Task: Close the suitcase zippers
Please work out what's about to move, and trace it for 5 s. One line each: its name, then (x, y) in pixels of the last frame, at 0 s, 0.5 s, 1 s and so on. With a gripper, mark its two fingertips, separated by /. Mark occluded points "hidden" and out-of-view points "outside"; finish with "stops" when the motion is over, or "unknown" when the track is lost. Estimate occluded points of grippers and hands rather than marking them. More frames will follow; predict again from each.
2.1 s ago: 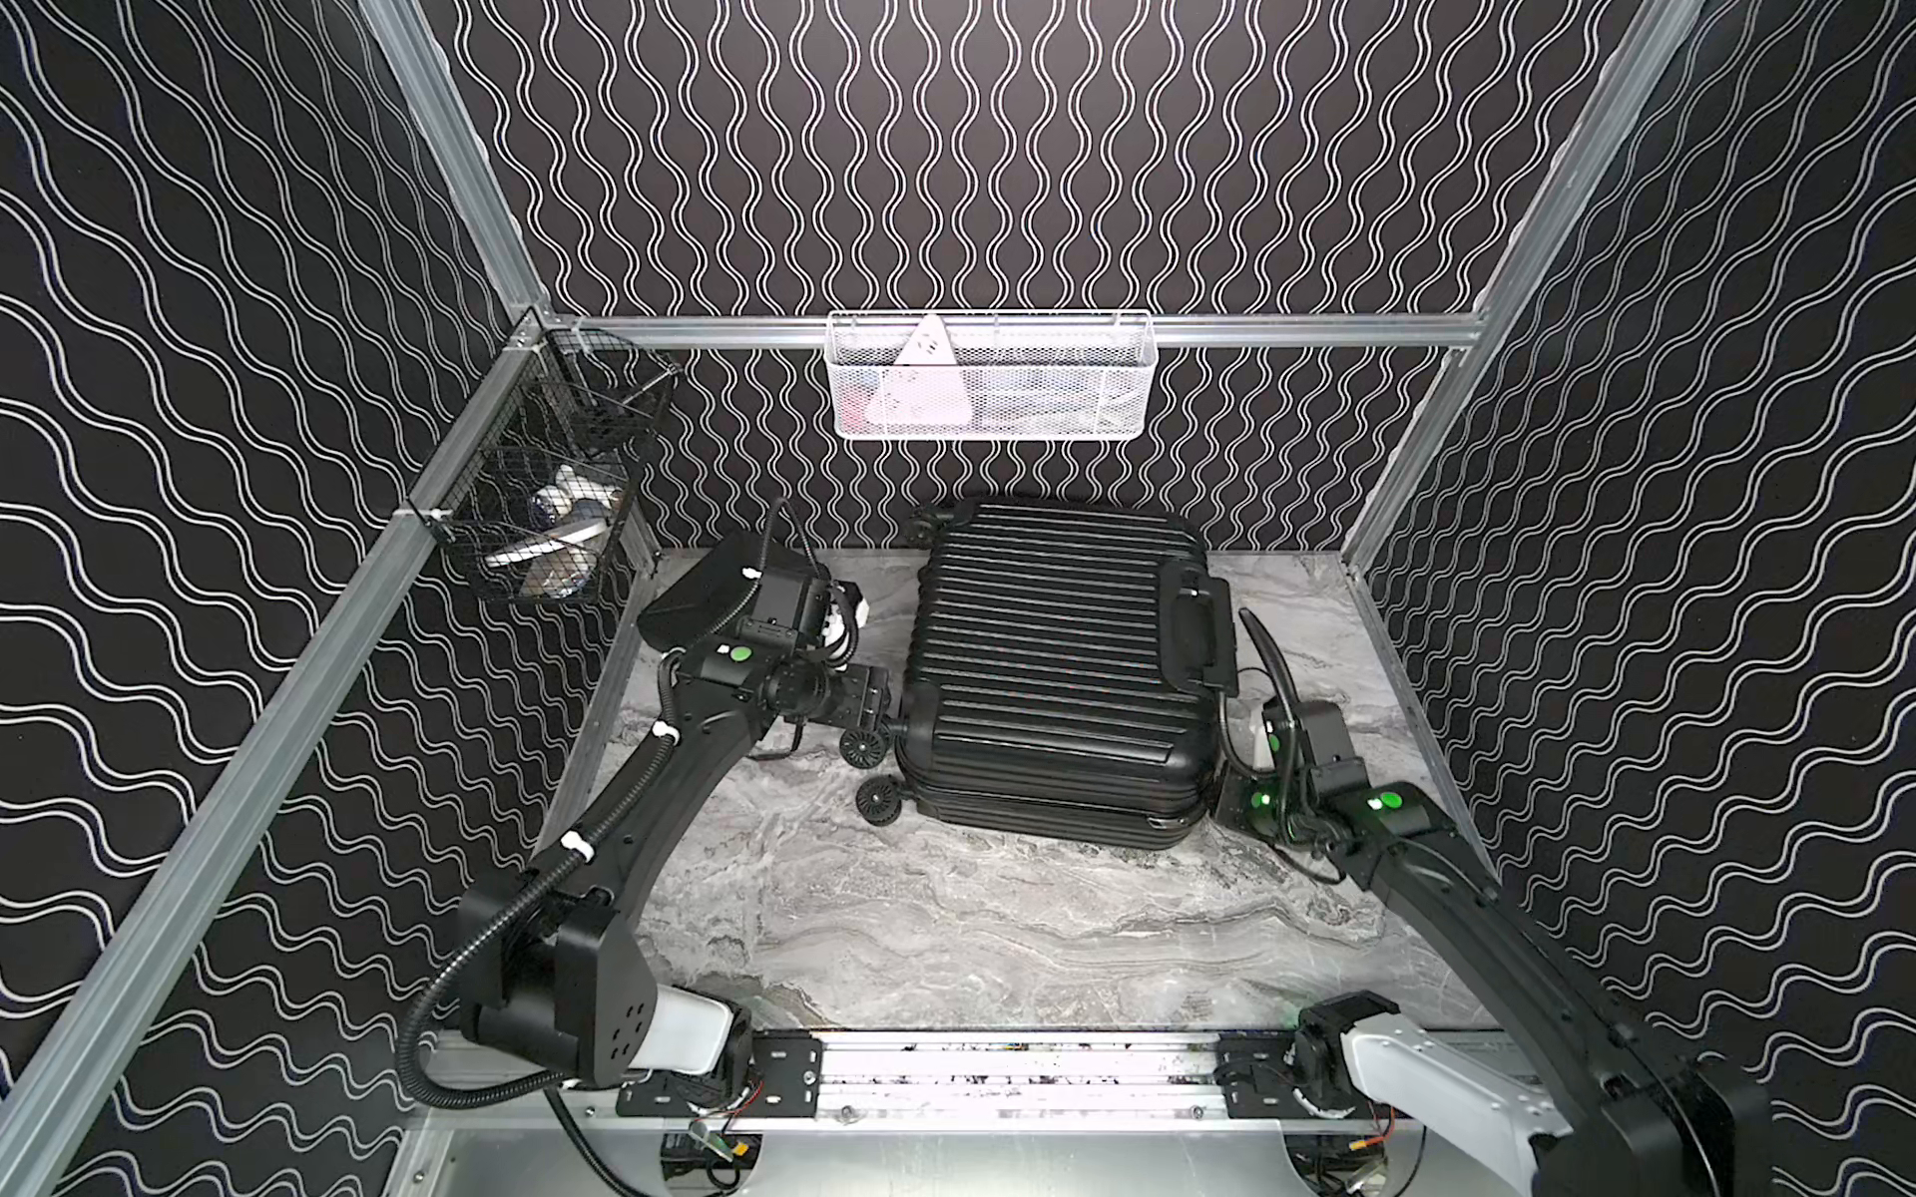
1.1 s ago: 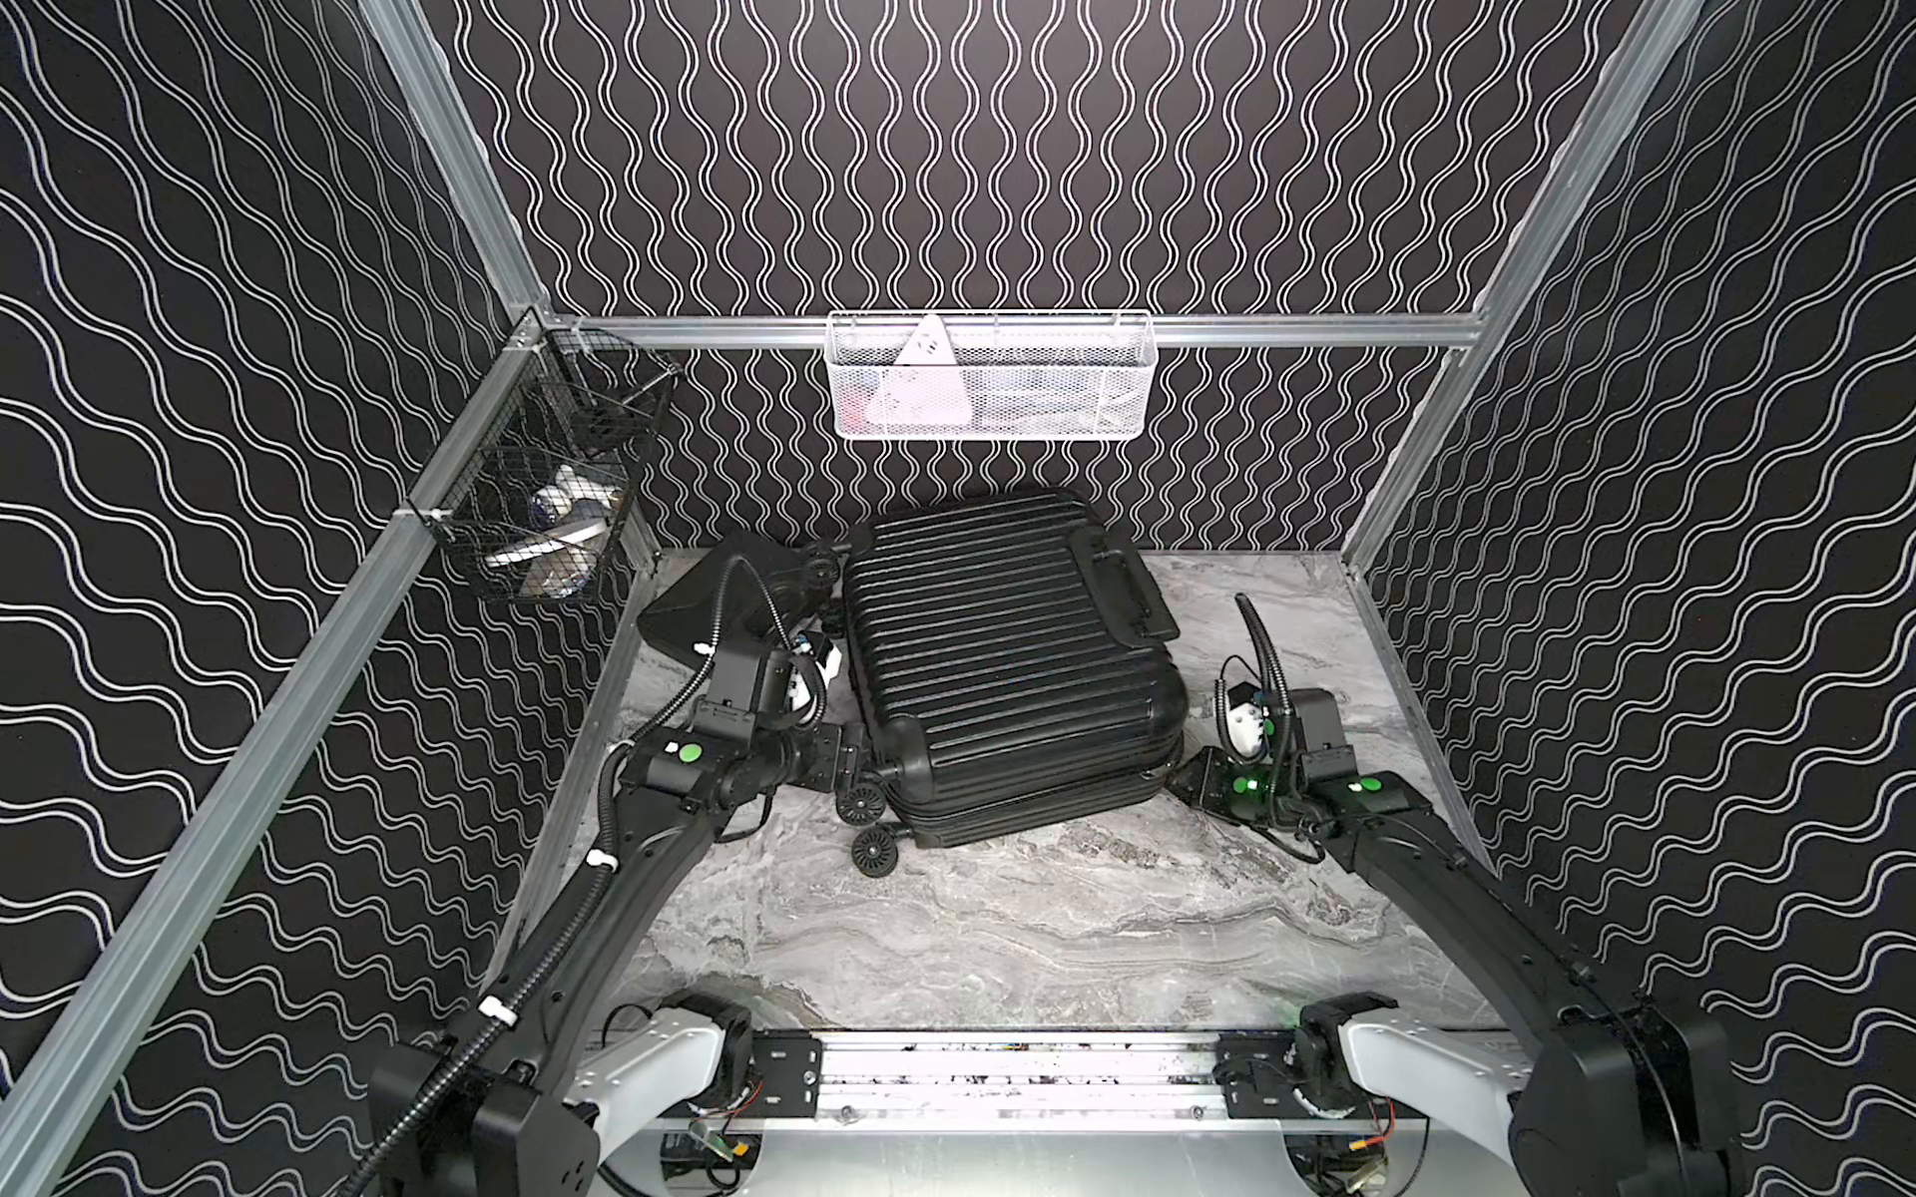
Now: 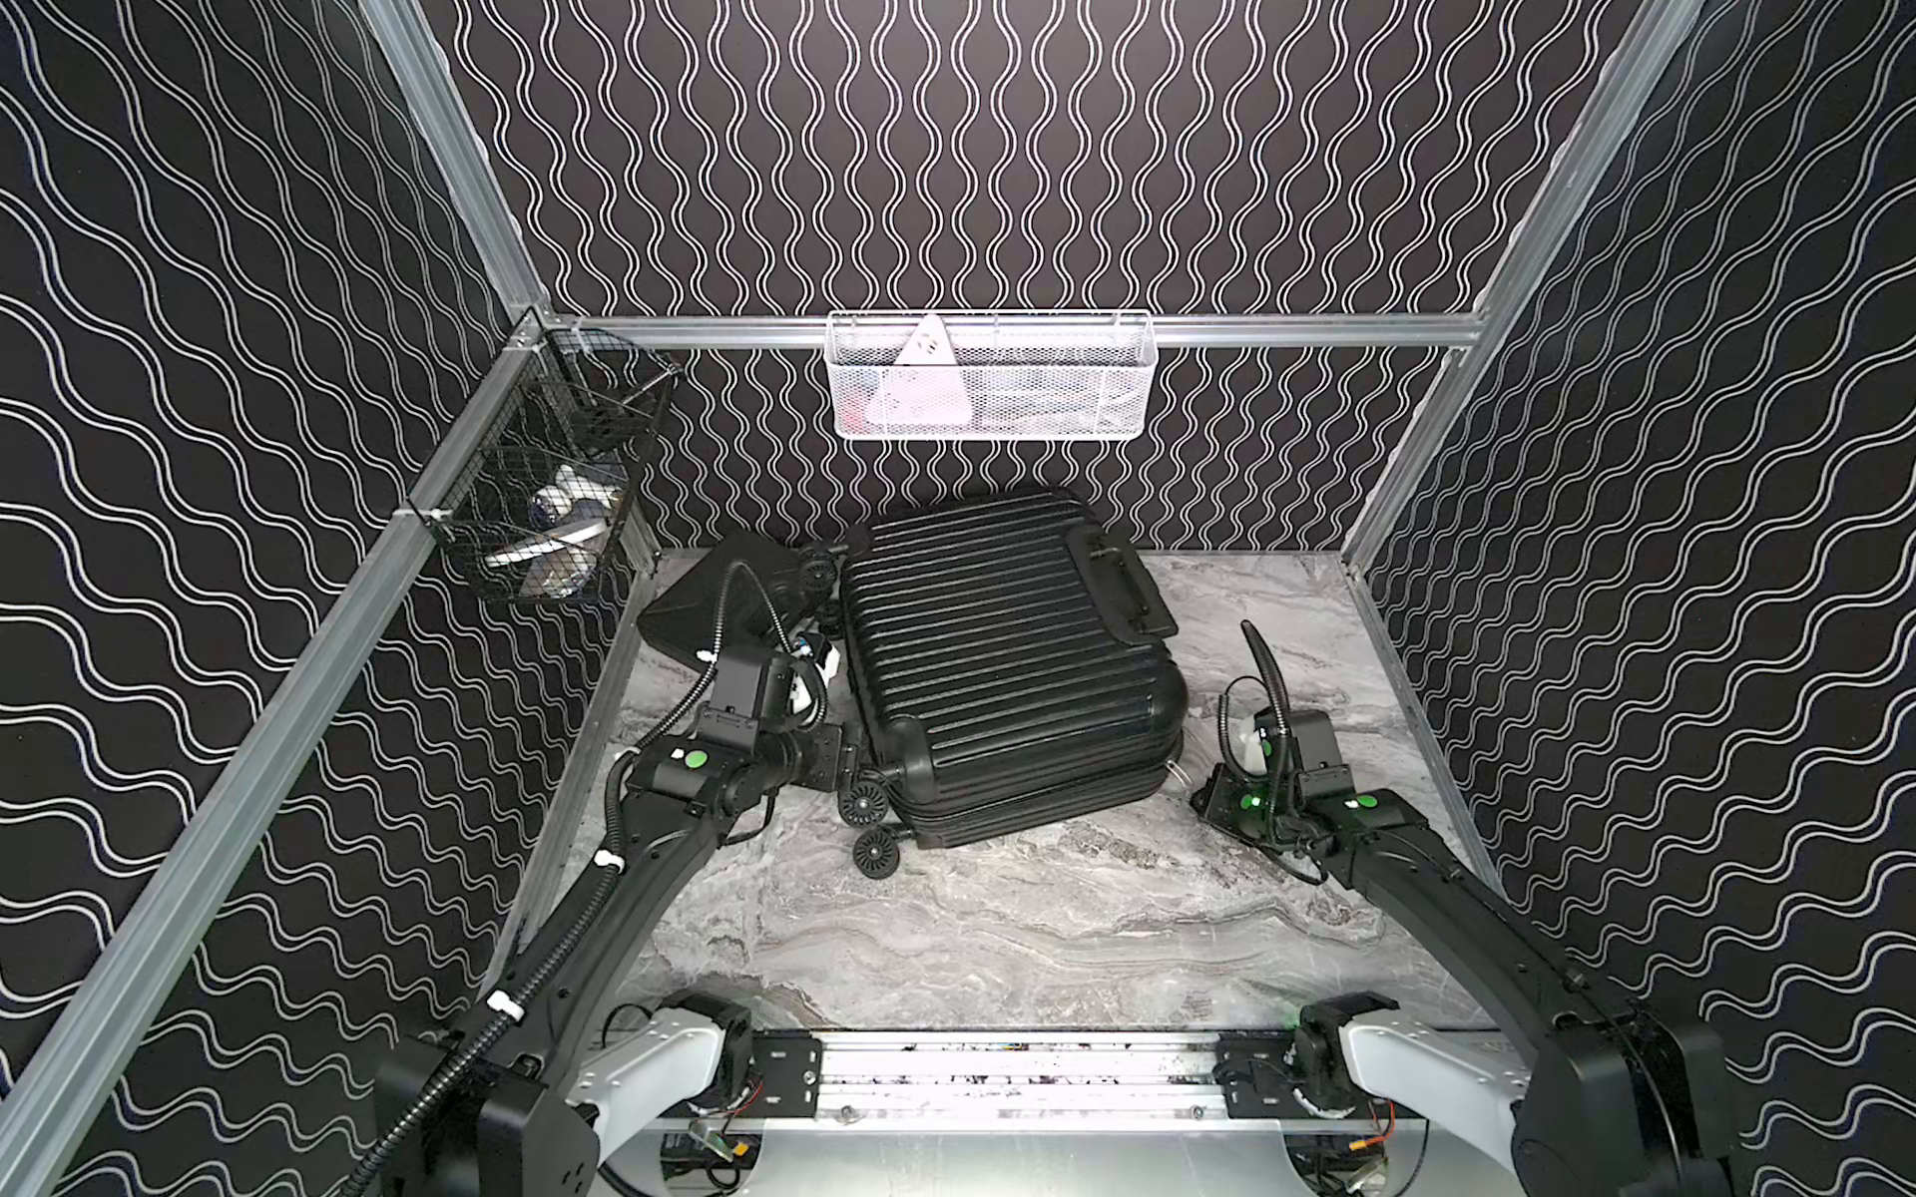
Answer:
right gripper: (1186, 799)/(1188, 790) (1174, 778)/(1177, 769) (1174, 781)/(1177, 772) (1159, 771)/(1164, 762) (1161, 763)/(1168, 757) (1159, 772)/(1165, 763) (1221, 760)/(1227, 751) (1203, 724)/(1209, 715) (1168, 751)/(1170, 742) (1168, 757)/(1171, 748) (1146, 754)/(1149, 745)

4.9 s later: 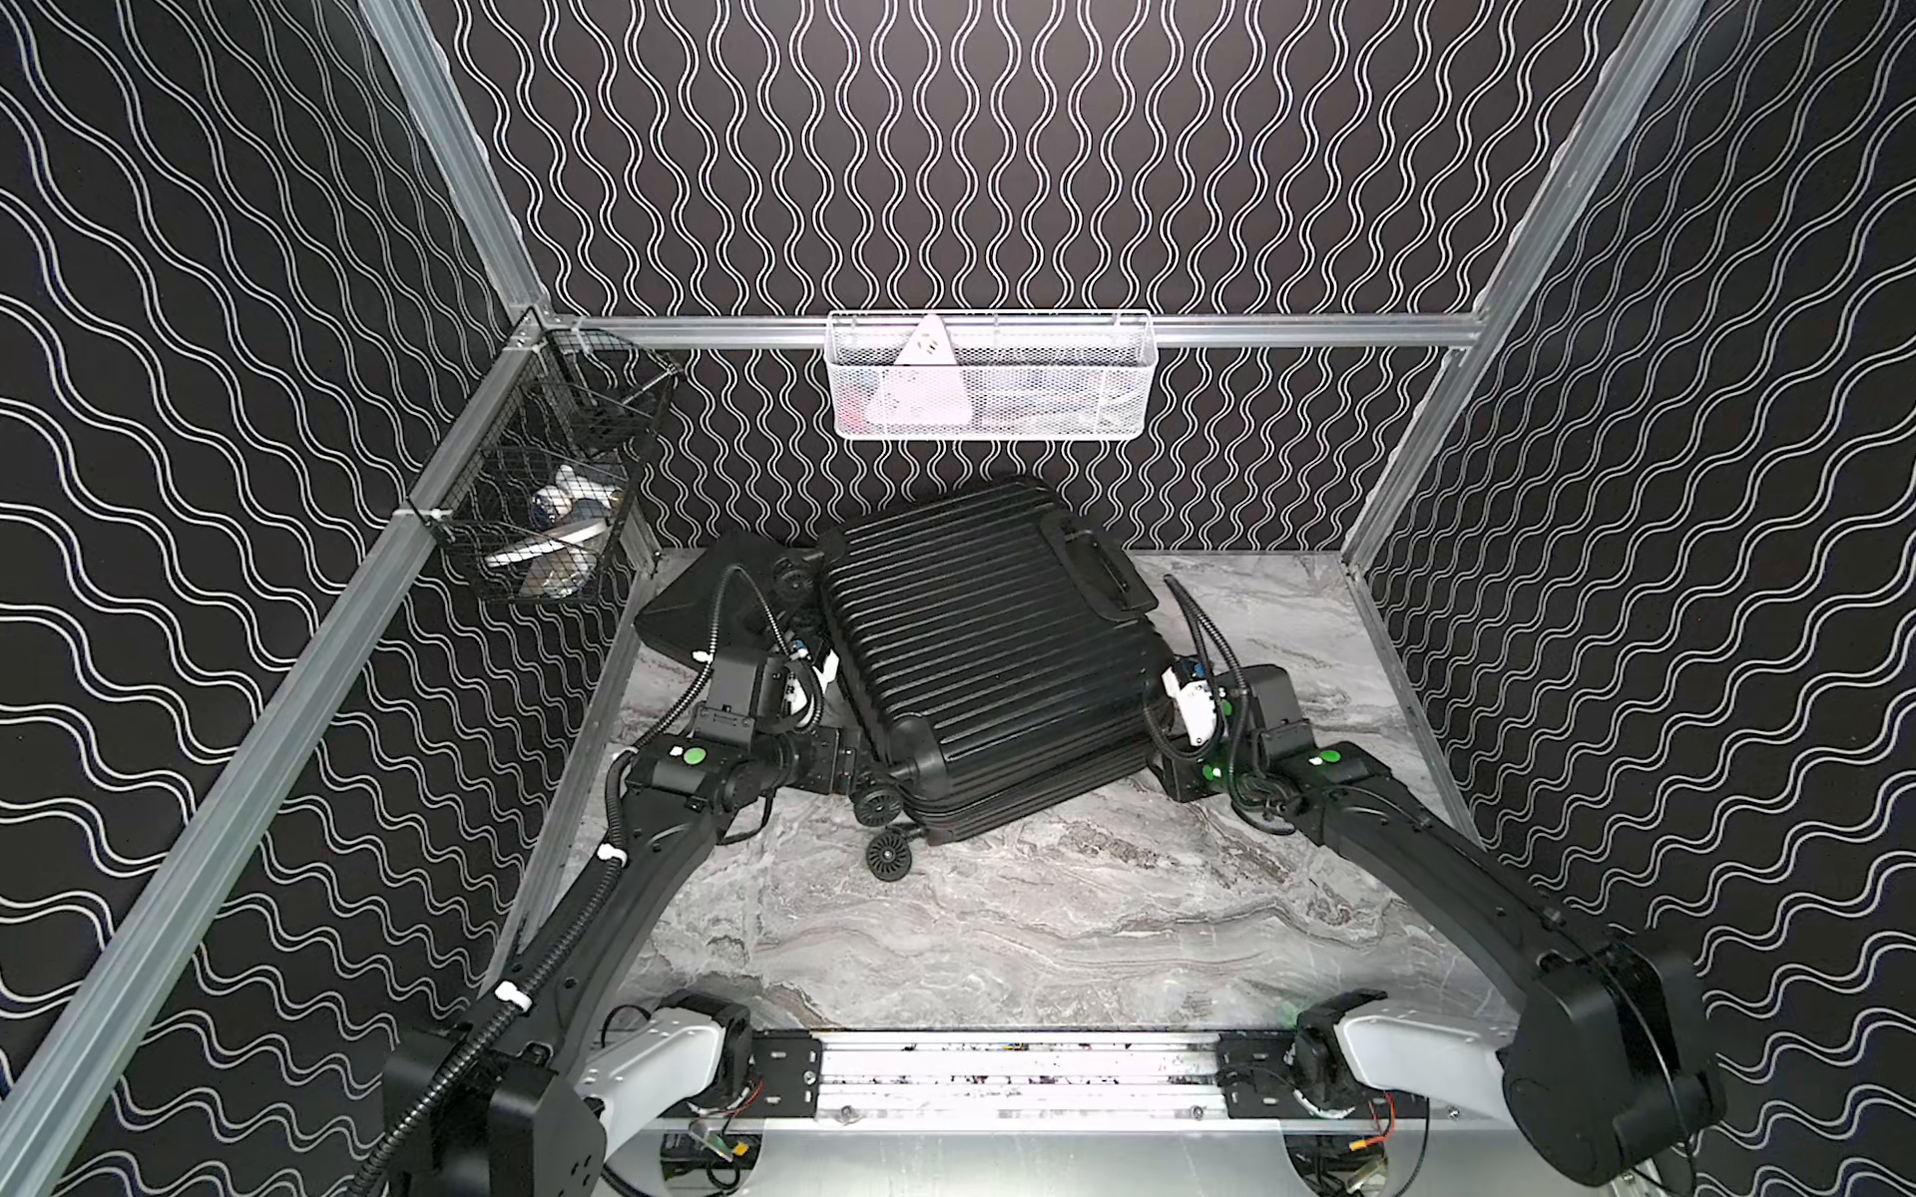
left gripper: (874, 766)/(874, 751) (874, 766)/(874, 751) (872, 766)/(872, 751) (871, 766)/(871, 751) (867, 780)/(868, 757) (859, 805)/(862, 769) (889, 854)/(899, 820) (903, 846)/(915, 812) (906, 844)/(918, 813) (913, 844)/(925, 814) (938, 855)/(950, 822)
right gripper: (1147, 754)/(1150, 745) (1144, 751)/(1147, 742) (1149, 749)/(1152, 740) (1152, 748)/(1155, 739) (1154, 747)/(1157, 738) (1156, 745)/(1159, 736) (1159, 745)/(1161, 736) (1156, 747)/(1160, 738) (1151, 753)/(1156, 744) (1086, 784)/(1092, 775) (1008, 832)/(1014, 823)

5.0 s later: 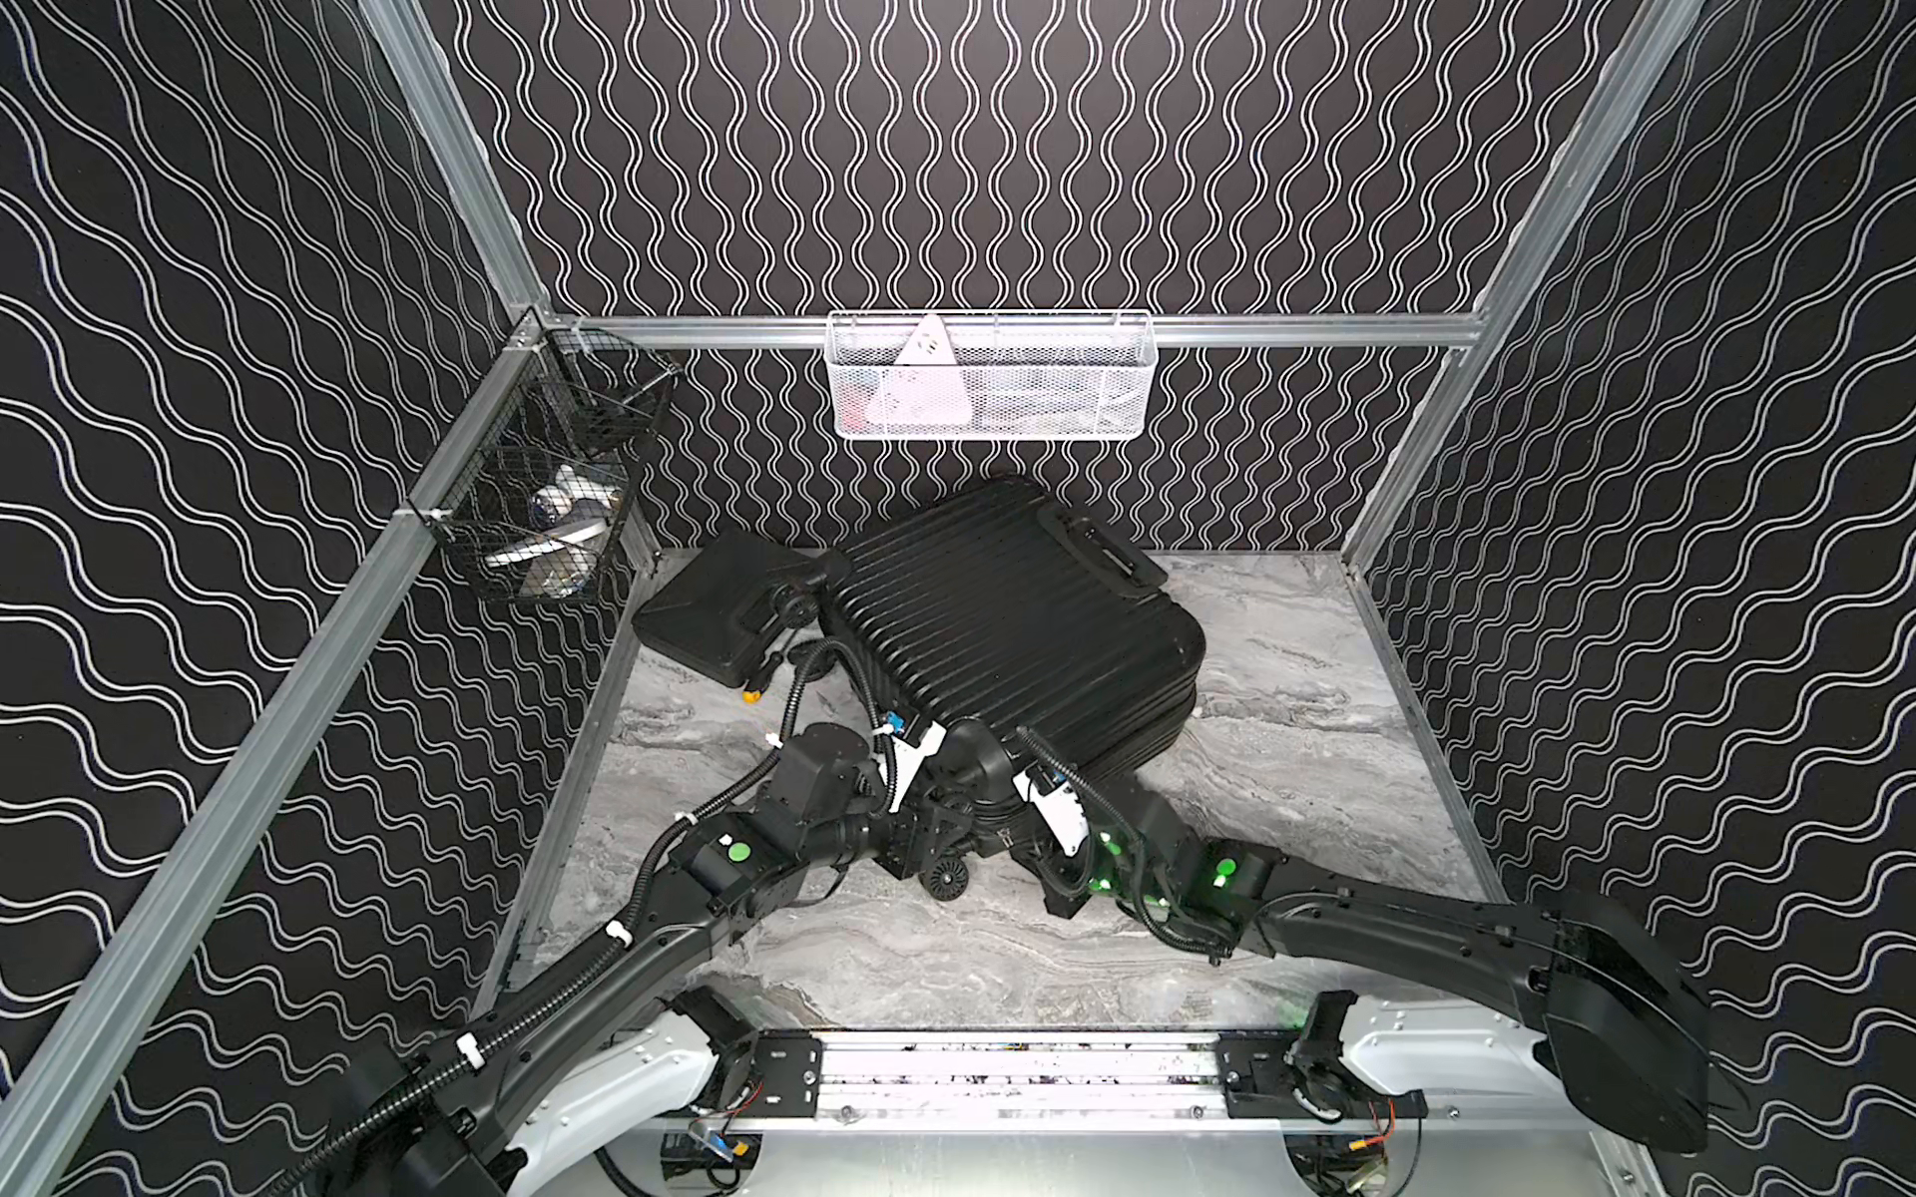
left gripper: (940, 856)/(952, 823) (967, 865)/(979, 835) (981, 868)/(993, 838) (993, 868)/(1004, 838) (996, 865)/(1008, 835) (1011, 862)/(1023, 833) (953, 754)/(968, 719) (870, 699)/(880, 665) (825, 673)/(831, 642) (837, 677)/(843, 648) (849, 707)/(853, 680)
right gripper: (1003, 835)/(1009, 826) (973, 856)/(979, 847) (973, 854)/(980, 845) (981, 856)/(990, 847) (982, 856)/(991, 847) (1013, 858)/(1022, 849) (1036, 851)/(1045, 845) (1039, 850)/(1048, 844) (1038, 850)/(1047, 844) (1043, 849)/(1052, 843) (1078, 843)/(1087, 838)

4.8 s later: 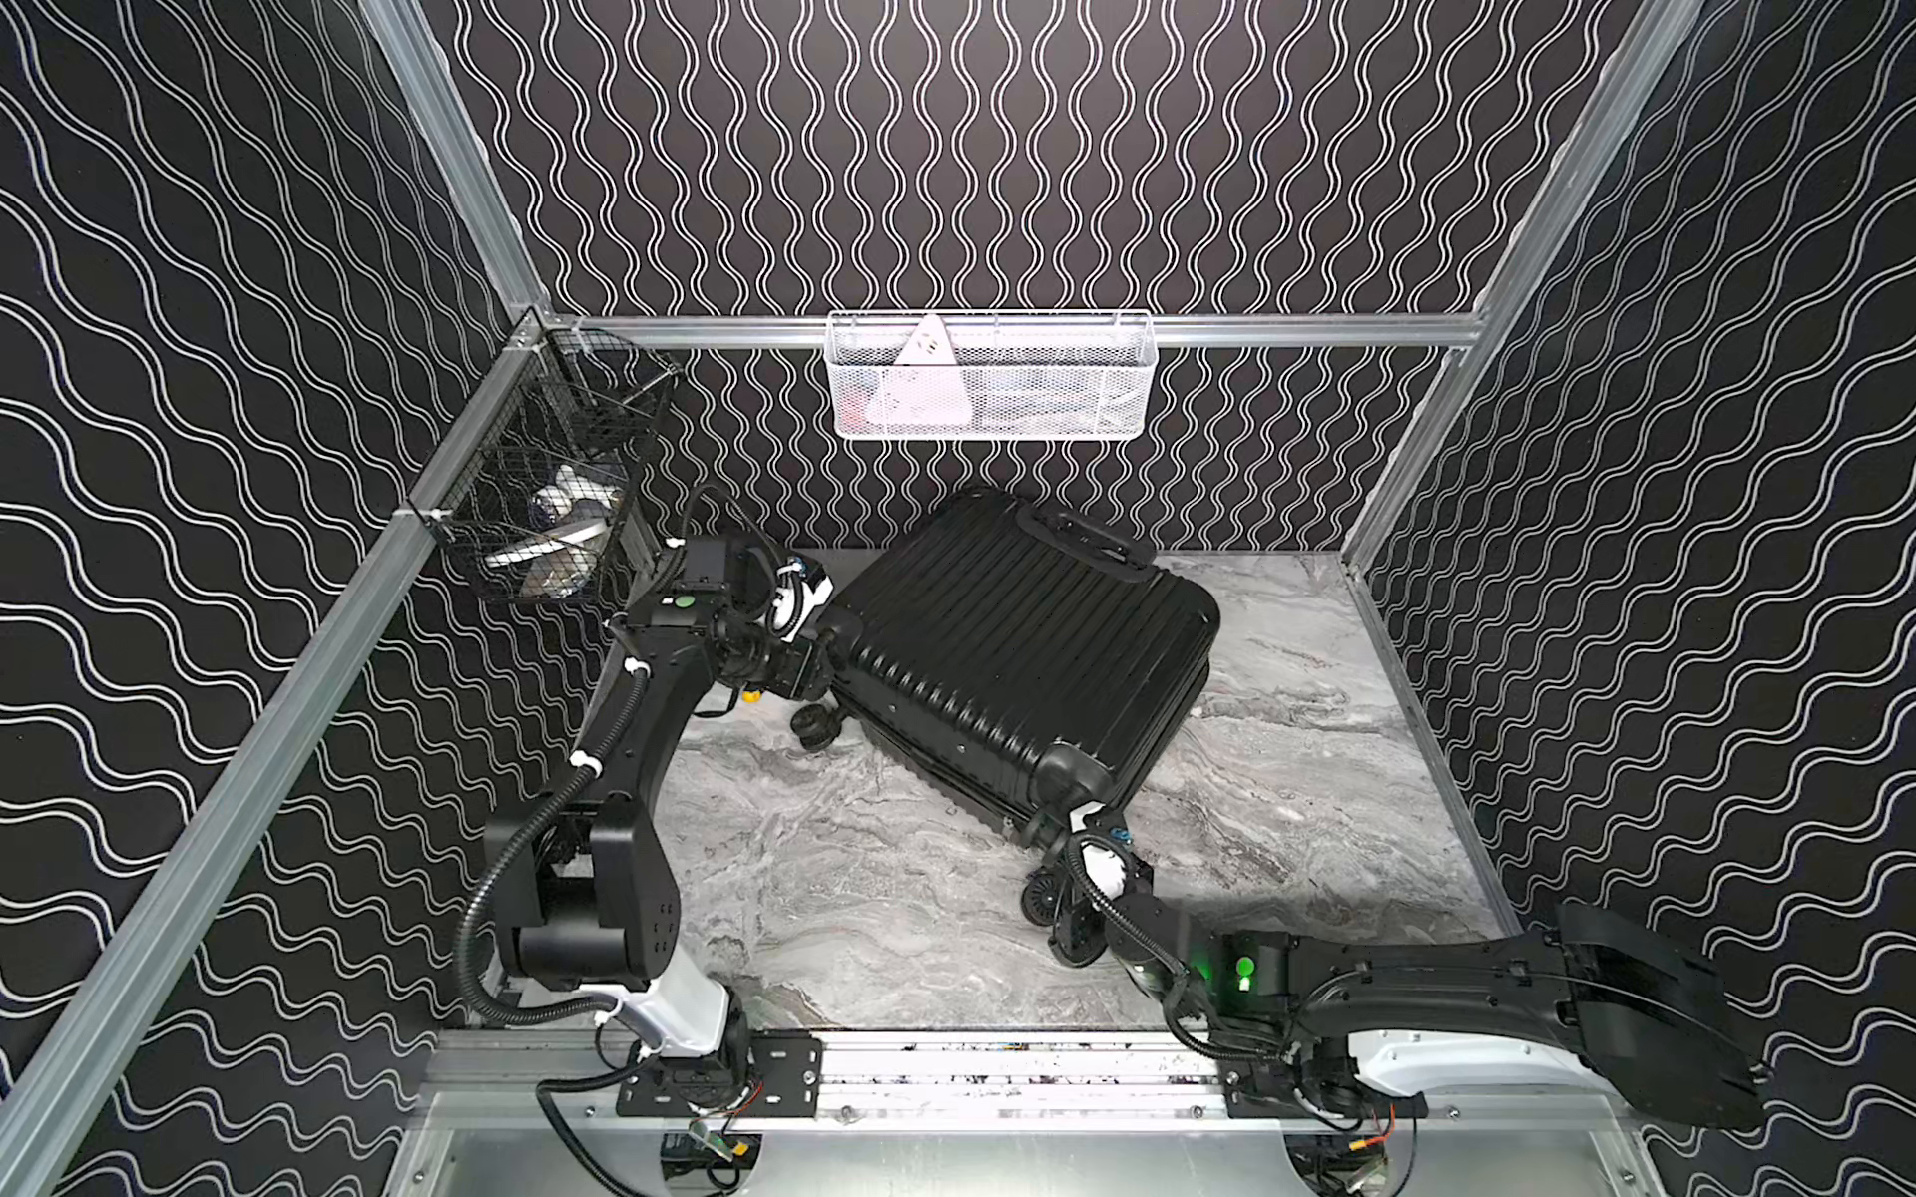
left gripper: (844, 682)/(850, 655) (857, 739)/(856, 712) (862, 743)/(860, 716) (867, 744)/(864, 717) (873, 735)/(869, 707) (865, 721)/(856, 685) (813, 704)/(796, 665) (768, 691)/(747, 647) (756, 731)/(737, 694) (766, 787)/(752, 757) (803, 790)/(796, 749)
right gripper: (1054, 847)/(1063, 841) (1110, 838)/(1119, 835) (1107, 834)/(1116, 831) (1103, 831)/(1112, 828) (1105, 829)/(1114, 826) (1135, 835)/(1144, 832) (1197, 826)/(1209, 819) (1265, 802)/(1280, 793) (1298, 771)/(1312, 761) (1296, 763)/(1311, 742) (1259, 763)/(1274, 734)

